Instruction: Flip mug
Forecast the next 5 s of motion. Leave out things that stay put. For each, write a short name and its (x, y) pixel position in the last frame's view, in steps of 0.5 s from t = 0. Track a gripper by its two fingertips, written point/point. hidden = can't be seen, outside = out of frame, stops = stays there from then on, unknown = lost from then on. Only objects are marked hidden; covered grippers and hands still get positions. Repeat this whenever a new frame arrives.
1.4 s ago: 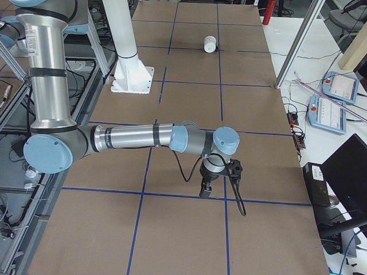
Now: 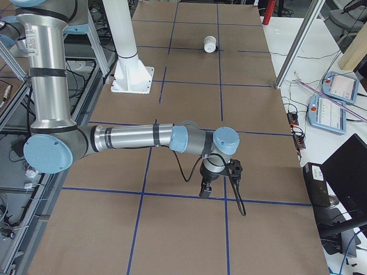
white mug: (210, 44) (210, 44) (210, 44) (210, 44) (210, 44) (213, 45) (216, 47) (215, 53) (203, 66) (200, 71) (199, 73)
right gripper: outside outside (208, 28)/(208, 26) (209, 34)/(209, 32) (211, 40)/(210, 37) (214, 41)/(213, 38) (217, 43)/(216, 40) (218, 50)/(216, 47) (207, 66)/(206, 62) (207, 66)/(206, 63) (208, 64)/(207, 60)

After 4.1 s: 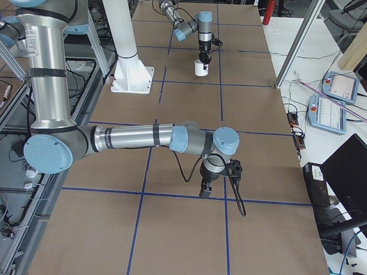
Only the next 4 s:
white mug: (201, 68) (200, 71) (199, 74) (197, 77) stops
right gripper: (205, 69)/(205, 65) (207, 66)/(206, 62) (209, 63)/(208, 60) (210, 60)/(209, 57) (214, 30)/(214, 28) outside outside outside outside

